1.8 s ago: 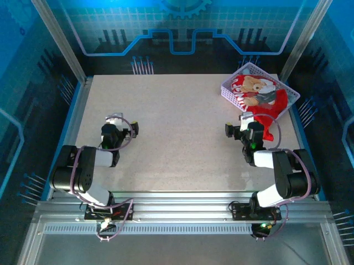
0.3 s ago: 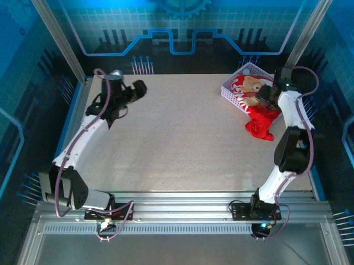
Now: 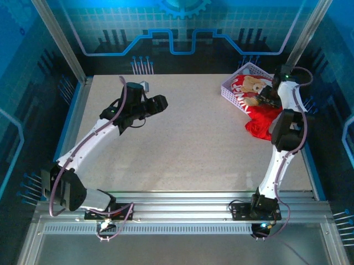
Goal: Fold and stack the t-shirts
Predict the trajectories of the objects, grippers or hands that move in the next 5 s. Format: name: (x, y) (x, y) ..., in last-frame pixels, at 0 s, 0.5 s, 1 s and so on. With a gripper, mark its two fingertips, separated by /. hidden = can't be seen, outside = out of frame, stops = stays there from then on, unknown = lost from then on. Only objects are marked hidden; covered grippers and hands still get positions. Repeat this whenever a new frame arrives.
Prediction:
red t-shirt with teddy bear print: (259, 102) (259, 100) (202, 91) (188, 119) (181, 137) (184, 140) (187, 141) (187, 141) (187, 141) (187, 141) (188, 138)
robot's left gripper: (153, 107)/(165, 102) (148, 108)/(156, 104) (134, 114)/(143, 110) (125, 125)/(137, 116) (135, 140)/(146, 130) (128, 140)/(138, 127) (134, 135)/(134, 134) (143, 131)/(143, 131) (136, 131)/(141, 123) (137, 127)/(144, 117) (148, 124)/(149, 123)
robot's right gripper: (262, 99)/(272, 105) (264, 86)/(265, 86) (172, 94)/(172, 94) (184, 136)/(184, 136) (197, 130)/(197, 130) (205, 138)/(211, 136) (186, 116)/(197, 116) (170, 122)/(178, 123) (173, 103)/(173, 103) (179, 82)/(187, 81) (179, 103)/(190, 103)

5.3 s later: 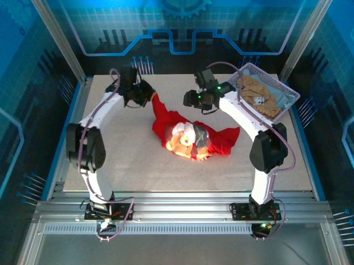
red t-shirt with teddy bear print: (190, 134) (175, 132) (159, 129) (145, 127) (145, 130) (144, 131) (144, 131) (148, 114) (153, 90) (159, 66) (161, 118)
robot's left gripper: (154, 94)/(154, 94) (146, 30)/(146, 30) (129, 66)/(129, 66) (122, 149)/(122, 149) (115, 161)/(116, 161) (111, 167)/(111, 166) (109, 168)/(109, 168) (111, 156)/(111, 156) (98, 76)/(98, 76) (78, 35)/(78, 35) (125, 166)/(125, 166)
robot's right gripper: (186, 103)/(197, 105) (194, 103)/(205, 106) (194, 112)/(205, 118) (172, 111)/(182, 118) (161, 106)/(171, 112) (163, 97)/(171, 103) (161, 103)/(166, 107) (176, 99)/(176, 100) (203, 52)/(203, 53) (215, 23)/(215, 24) (203, 137)/(203, 137)

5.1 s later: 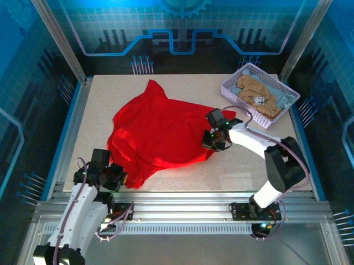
red t-shirt with teddy bear print: (161, 133) (165, 132) (173, 135) (178, 137) (168, 129) (161, 122) (162, 121) (164, 122) stops
robot's left gripper: (126, 177)/(126, 177) (127, 173)/(127, 172) (130, 167)/(130, 167) (129, 154)/(129, 153) (122, 151)/(122, 150) (113, 138)/(113, 138) (115, 143)/(115, 142) (116, 143)/(116, 143) (127, 152)/(127, 152) (127, 164)/(134, 153) (119, 163)/(125, 154)
robot's right gripper: (205, 146)/(206, 146) (217, 146)/(217, 146) (227, 153)/(230, 155) (224, 142)/(234, 146) (208, 132)/(215, 134) (206, 118)/(216, 122) (218, 127)/(224, 132) (223, 129)/(223, 130) (238, 134)/(238, 134) (243, 140)/(243, 140) (242, 138)/(242, 138)

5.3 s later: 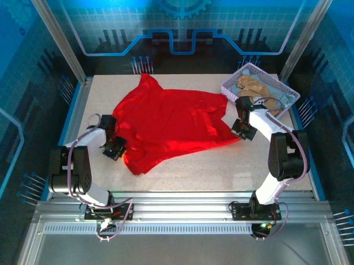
red t-shirt with teddy bear print: (166, 123) (170, 111) (172, 121) (171, 121) (171, 121) (171, 121) (171, 121) (168, 116) (160, 106) (164, 118) (164, 91)
robot's left gripper: (123, 154)/(124, 153) (114, 128)/(115, 128) (118, 130)/(118, 130) (120, 130)/(128, 122) (132, 164)/(141, 155) (135, 164)/(139, 160) (146, 152)/(146, 151) (132, 124)/(132, 124) (84, 75)/(84, 74) (56, 57)/(56, 57) (92, 28)/(92, 27)
robot's right gripper: (241, 137)/(241, 137) (249, 122)/(249, 122) (252, 116)/(252, 116) (244, 115)/(244, 115) (242, 120)/(243, 120) (242, 124)/(243, 124) (242, 124)/(243, 124) (242, 114)/(242, 115) (256, 79)/(256, 80) (265, 72)/(266, 72) (231, 35)/(231, 35)

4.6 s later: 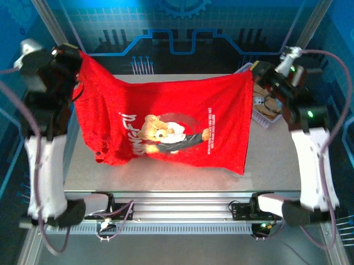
red t-shirt with teddy bear print: (164, 120) (164, 83) (152, 52) (150, 110) (159, 122) (170, 125) (171, 127) (166, 129) (160, 131) stops
robot's left gripper: (71, 48)/(71, 48) (85, 12)/(85, 12) (67, 48)/(67, 47) (128, 171)/(128, 171) (139, 173)/(139, 173) (139, 168)/(143, 159) (124, 123)/(126, 118) (127, 99)/(127, 98) (105, 119)/(105, 117) (114, 100)/(115, 93) (133, 96)/(134, 95)
robot's right gripper: (255, 66)/(255, 66) (233, 21)/(233, 22) (240, 30)/(240, 30) (216, 125)/(217, 125) (237, 141)/(238, 141) (247, 149)/(247, 149) (244, 138)/(250, 142) (227, 127)/(232, 130) (218, 125)/(223, 127) (207, 119)/(212, 121) (206, 123)/(211, 125)

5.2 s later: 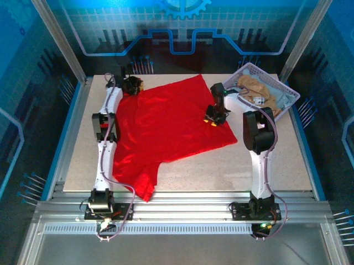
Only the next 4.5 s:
red t-shirt with teddy bear print: (160, 130) (160, 129) (160, 120) (160, 112) stops
robot's left gripper: (142, 87)/(142, 85) (129, 97)/(130, 93) (130, 134)/(131, 132) (129, 113)/(133, 107) (129, 160)/(135, 152) (134, 173)/(139, 165) (134, 175)/(139, 168) (136, 168)/(137, 168) (127, 165)/(127, 164) (123, 166)/(123, 166)
robot's right gripper: (207, 122)/(212, 124) (209, 118)/(213, 120) (211, 127)/(216, 129) (209, 115)/(214, 117) (217, 113)/(224, 117) (216, 129)/(224, 132) (218, 129)/(225, 133) (220, 130)/(227, 134) (224, 126)/(231, 131) (230, 131)/(231, 132)

